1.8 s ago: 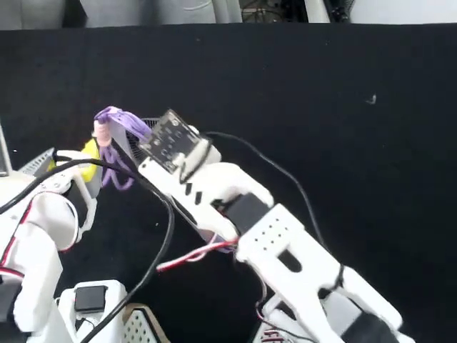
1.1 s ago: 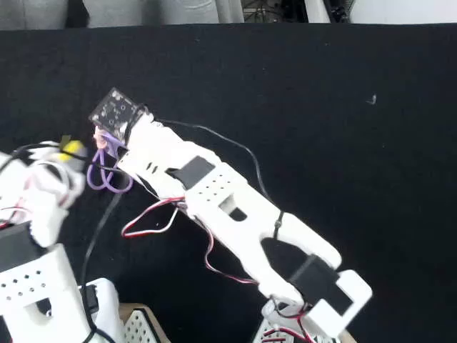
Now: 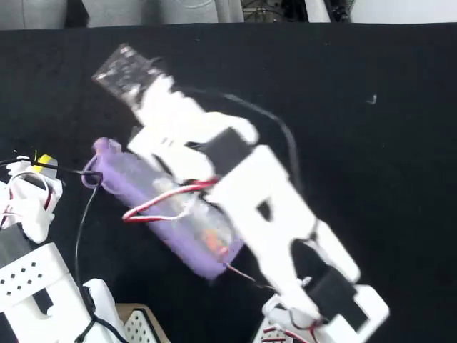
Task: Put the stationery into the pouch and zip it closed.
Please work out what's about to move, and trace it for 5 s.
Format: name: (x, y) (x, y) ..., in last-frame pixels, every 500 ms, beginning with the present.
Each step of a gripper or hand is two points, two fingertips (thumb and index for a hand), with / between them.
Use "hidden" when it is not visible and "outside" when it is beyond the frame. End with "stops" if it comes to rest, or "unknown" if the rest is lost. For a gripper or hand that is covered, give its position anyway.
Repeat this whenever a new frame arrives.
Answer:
purple mesh zipper pouch: (171, 209) (156, 236) (156, 236) (156, 236) (156, 236) (156, 236) (157, 236) (163, 235) (179, 223) (199, 209) (197, 180)
left gripper: (36, 154)/(46, 155) (39, 159)/(49, 159) outside outside outside outside outside outside outside (16, 193)/(26, 193) (64, 146)/(74, 145)
right gripper: (132, 134)/(148, 121) (179, 154)/(198, 139) (142, 158)/(160, 142) (107, 165)/(125, 148) (84, 180)/(100, 163) (79, 187)/(92, 174) (82, 184)/(89, 176) (101, 157)/(107, 150) (109, 94)/(116, 88) (114, 23)/(123, 18) (157, 0)/(166, 0)

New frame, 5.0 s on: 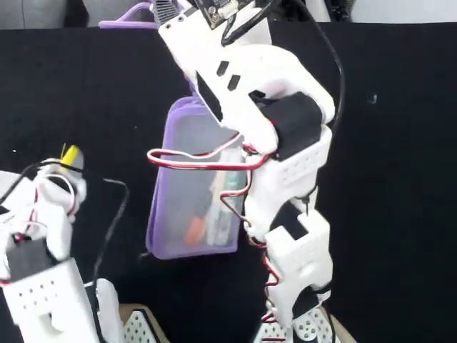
purple mesh zipper pouch: (197, 180) (204, 189) (206, 191) (204, 188) (204, 202) (207, 208) (199, 204) (184, 199) (176, 196) (182, 193) (188, 189)
left gripper: (64, 146)/(74, 145) (91, 154)/(133, 137) (138, 164)/(191, 172) (161, 162)/(213, 179) (175, 160)/(225, 182) (189, 173)/(215, 185) (177, 181)/(190, 186) (156, 188)/(171, 193) (142, 195)/(158, 200) (142, 195)/(156, 200) (142, 196)/(154, 200)
right gripper: (157, 0)/(166, 0) (174, 0)/(182, 0) (183, 3)/(191, 0) (184, 12)/(194, 5) (192, 30)/(203, 22) (194, 34)/(205, 26) (217, 29)/(228, 22) (268, 19)/(277, 14) (312, 6)/(320, 2) (330, 3)/(338, 1) (348, 0)/(356, 0)

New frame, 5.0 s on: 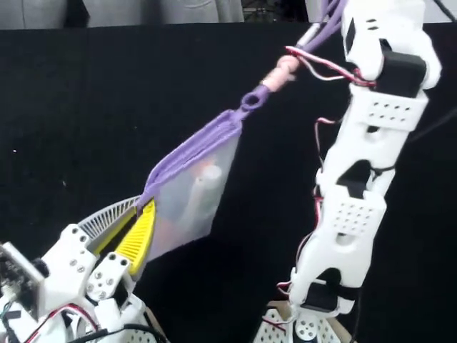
purple mesh zipper pouch: (188, 189) (273, 109) (253, 104) (205, 128) (173, 177) (176, 190) stops
left gripper: (142, 196)/(154, 200) (131, 197)/(137, 200) (102, 190)/(146, 198) (59, 192)/(99, 182) (41, 200)/(80, 183) (41, 201)/(78, 183) (44, 196)/(75, 181) (64, 191)/(72, 189) (81, 200)/(90, 200) (99, 210)/(107, 211) (102, 212)/(111, 213)
right gripper: (348, 0)/(356, 0) (361, 7)/(368, 4) (268, 14)/(276, 10) (175, 62)/(183, 56) (144, 118)/(153, 111) (150, 123)/(163, 115) (182, 67)/(198, 58) (308, 37)/(321, 32) (311, 97)/(321, 93) (315, 157)/(322, 155) (303, 190)/(310, 187)
human hand: outside outside outside outside outside outside outside outside outside (54, 204)/(63, 218) (94, 193)/(91, 204)

